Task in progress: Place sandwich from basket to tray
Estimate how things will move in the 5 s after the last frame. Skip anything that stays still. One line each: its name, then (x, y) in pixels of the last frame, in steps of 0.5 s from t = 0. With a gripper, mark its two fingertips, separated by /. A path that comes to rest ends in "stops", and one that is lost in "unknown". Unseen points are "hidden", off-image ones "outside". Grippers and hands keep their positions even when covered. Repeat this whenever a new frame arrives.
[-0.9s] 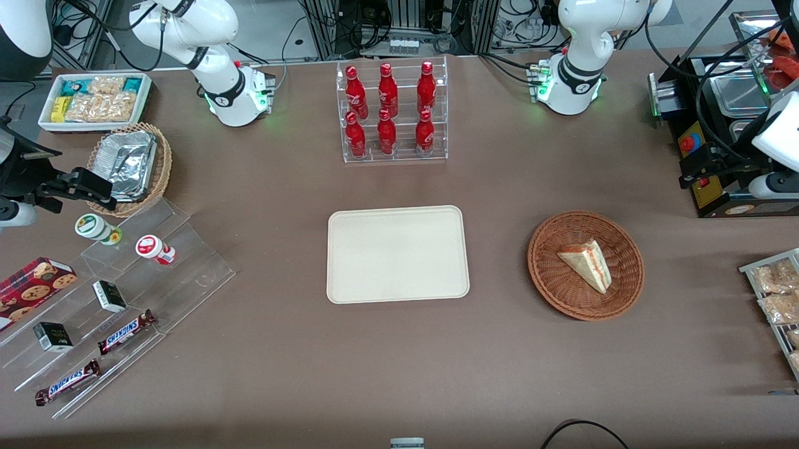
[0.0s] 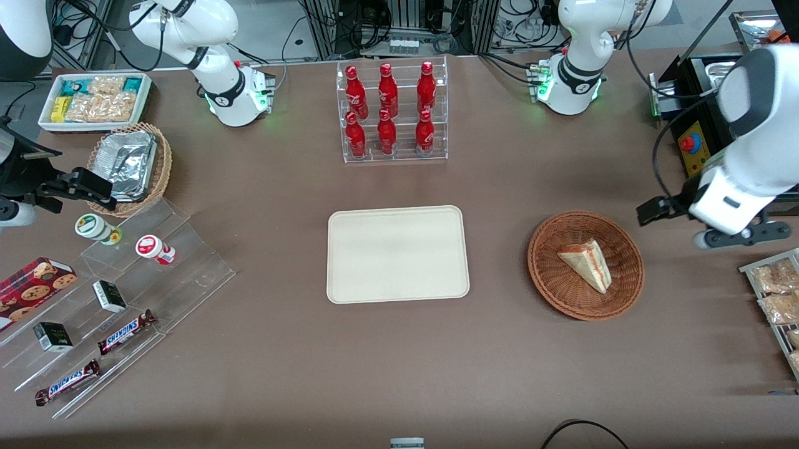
triangular sandwich: (588, 264) (588, 264) (588, 264) (588, 264) (588, 264) (587, 263) (587, 261) (525, 263) (454, 259) (413, 256) (398, 254)
gripper: (642, 222)/(686, 215) (602, 248)/(635, 231) (588, 252)/(617, 235) (580, 256)/(608, 239) (574, 261)/(600, 245) (582, 260)/(593, 253) (594, 251)/(604, 246) (515, 245)/(526, 242) (442, 238)/(453, 237) (403, 239)/(413, 238) (397, 239)/(404, 238)

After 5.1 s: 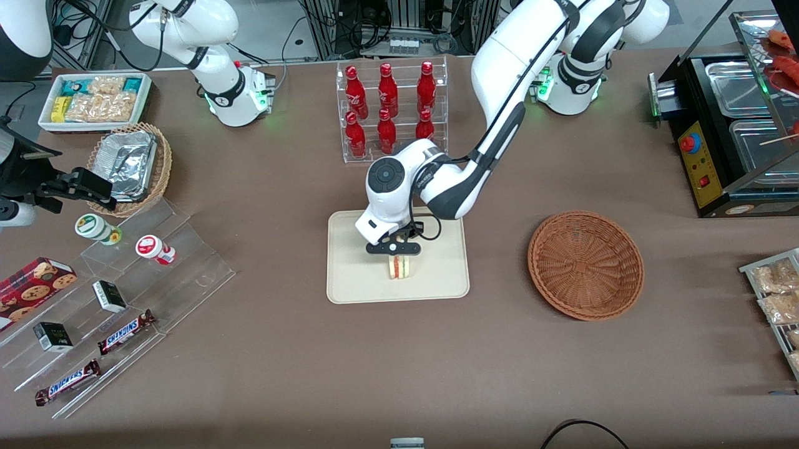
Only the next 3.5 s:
gripper: (396, 239)/(403, 239) (387, 242)/(409, 242) (382, 248)/(418, 246) (450, 247)/(492, 235) (547, 228)/(596, 217) (644, 204)/(696, 200) (665, 179)/(716, 178) (665, 181)/(716, 183)

